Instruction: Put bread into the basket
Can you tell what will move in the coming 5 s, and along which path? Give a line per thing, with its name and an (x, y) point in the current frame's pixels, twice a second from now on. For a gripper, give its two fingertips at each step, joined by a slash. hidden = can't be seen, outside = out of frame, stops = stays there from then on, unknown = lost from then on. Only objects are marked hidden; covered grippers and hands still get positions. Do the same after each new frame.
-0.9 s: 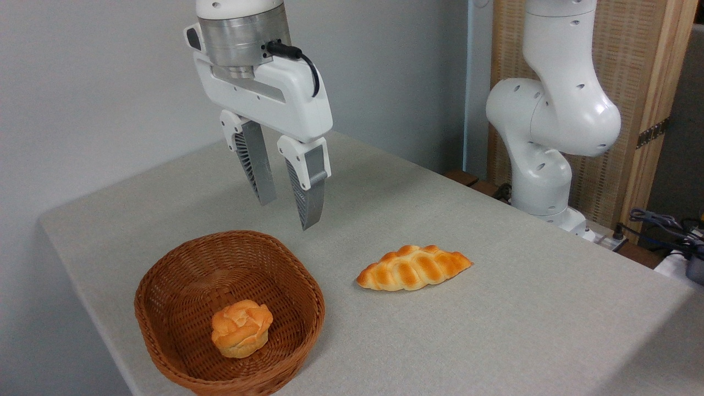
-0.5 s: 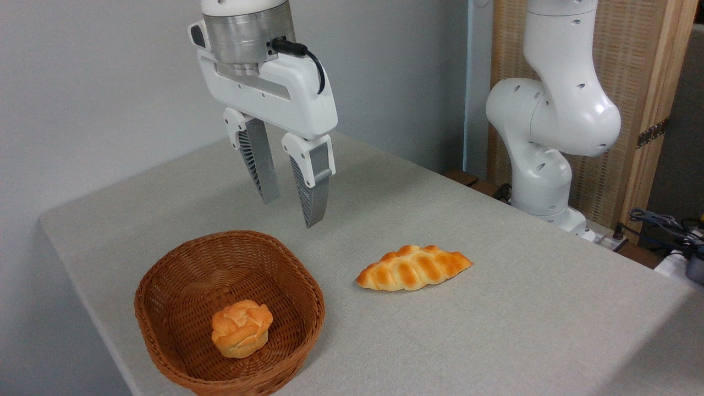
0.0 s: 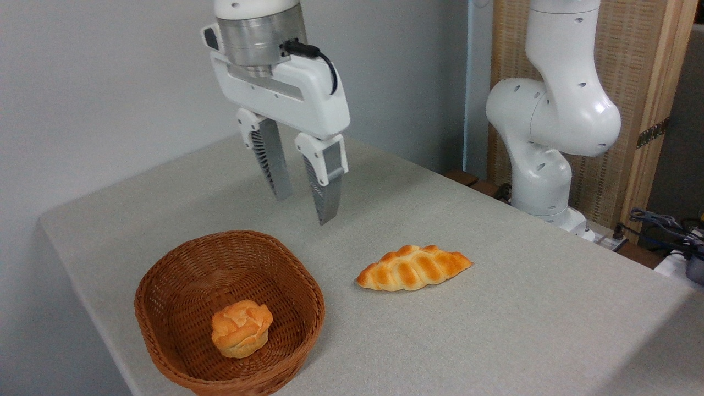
long braided bread: (414, 268) (414, 268) (414, 268) (414, 268) (414, 268) (414, 268) (415, 265) (371, 241) (291, 240) (246, 251) (227, 259)
white two-finger gripper: (284, 199)/(323, 223) (354, 202)/(384, 233) (401, 218)/(425, 252) (419, 239)/(438, 271) (417, 251)/(433, 280) (408, 260)/(421, 286) (411, 258)/(420, 277) (367, 232)/(378, 249) (286, 228)/(301, 244) (238, 240)/(258, 255) (219, 246)/(241, 263)

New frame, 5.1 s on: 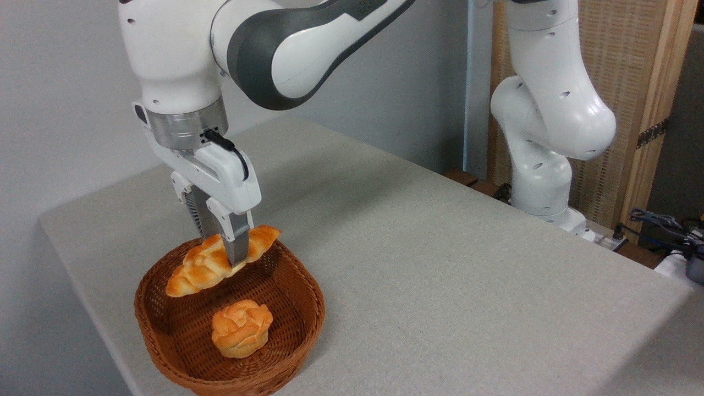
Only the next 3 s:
long braided bread: (222, 261) (223, 263) (229, 293) (221, 280) (218, 275) stops
white two-finger gripper: (215, 248)/(236, 265) (210, 245)/(241, 271) (208, 243)/(242, 272) (191, 231)/(226, 261) (203, 211)/(243, 241) (251, 198)/(291, 223) (259, 201)/(298, 224)

